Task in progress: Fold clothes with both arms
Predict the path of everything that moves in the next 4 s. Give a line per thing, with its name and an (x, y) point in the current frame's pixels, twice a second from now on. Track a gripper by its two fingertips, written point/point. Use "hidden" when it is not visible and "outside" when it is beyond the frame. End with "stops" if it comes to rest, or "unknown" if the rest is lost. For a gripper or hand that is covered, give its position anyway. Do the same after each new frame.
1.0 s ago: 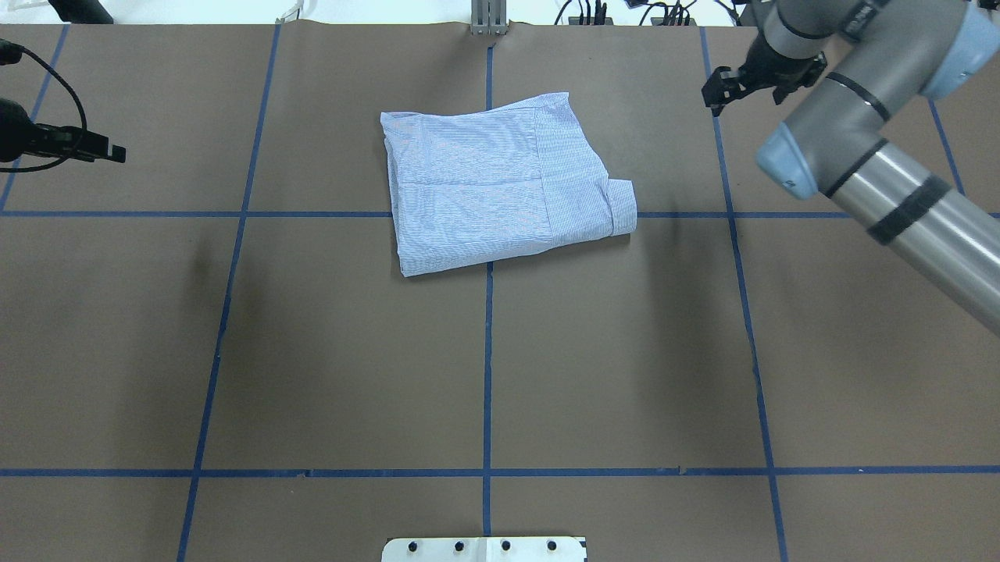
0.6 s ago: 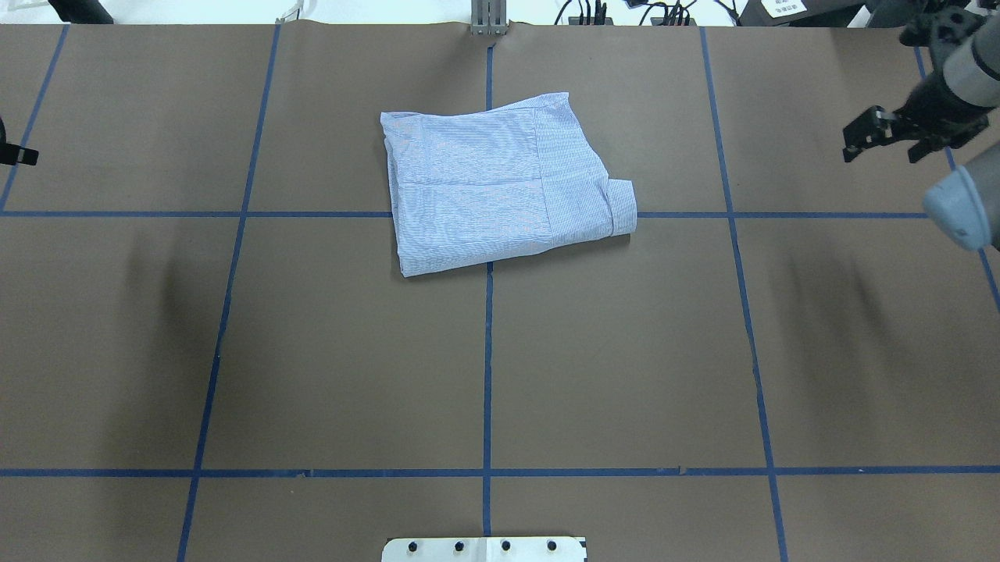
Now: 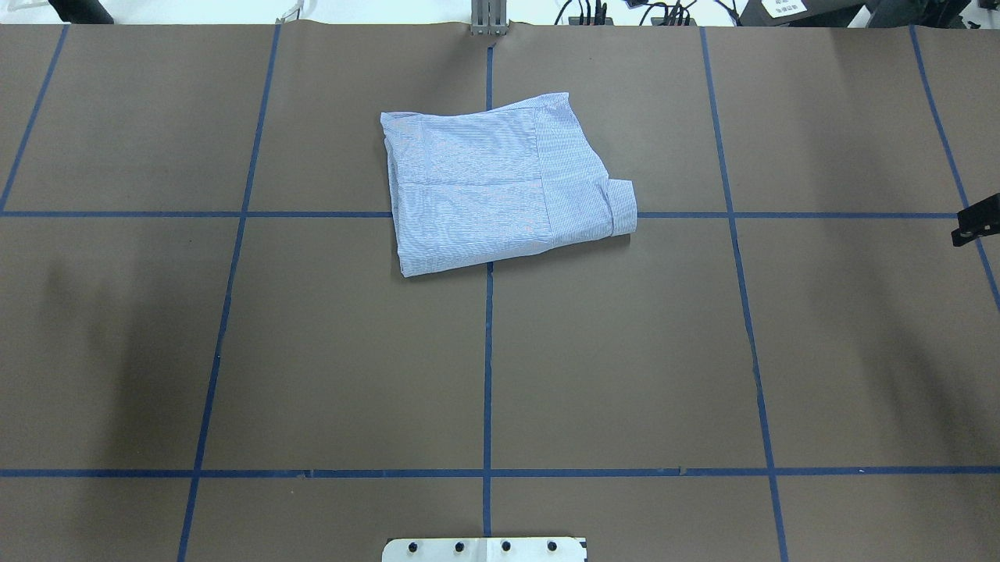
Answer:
robot's right gripper: (954, 239)/outside (969, 258)/outside (982, 261)/outside outside outside outside (995, 261)/outside stops

